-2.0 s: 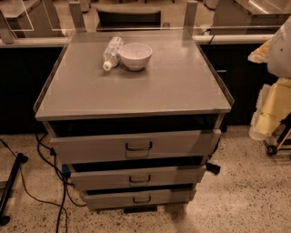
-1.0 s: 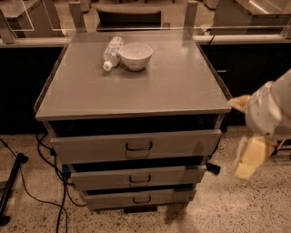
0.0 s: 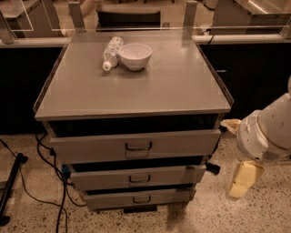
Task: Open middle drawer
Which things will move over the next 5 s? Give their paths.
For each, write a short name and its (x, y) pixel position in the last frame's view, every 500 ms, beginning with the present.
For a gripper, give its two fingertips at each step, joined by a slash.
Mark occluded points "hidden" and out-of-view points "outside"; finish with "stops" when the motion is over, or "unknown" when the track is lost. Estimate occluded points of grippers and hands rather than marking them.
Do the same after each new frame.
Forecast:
robot gripper: (221, 123)/(233, 197) (205, 145)/(218, 215) (196, 158)/(210, 224) (193, 162)/(206, 226) (193, 163)/(204, 224) (192, 164)/(201, 222) (190, 166)/(197, 221) (187, 165)/(195, 218) (183, 164)/(191, 215) (180, 162)/(188, 212) (178, 161)/(186, 209)

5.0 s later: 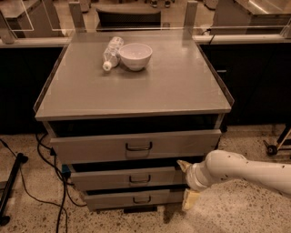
gray drawer with black handle: (138, 175) (138, 175) (138, 175) (138, 175) (138, 175) (138, 175) (138, 175) (138, 177) (138, 178) (138, 180) (138, 181)
robot gripper: (178, 161)/(186, 209) (179, 160)/(186, 206) (180, 161)/(187, 206) (182, 161)/(188, 205) (183, 161)/(189, 204) (185, 161)/(190, 204) (185, 161)/(190, 204) (185, 163)/(192, 206) (185, 164)/(192, 208) (185, 166)/(193, 210) (185, 168)/(193, 212)

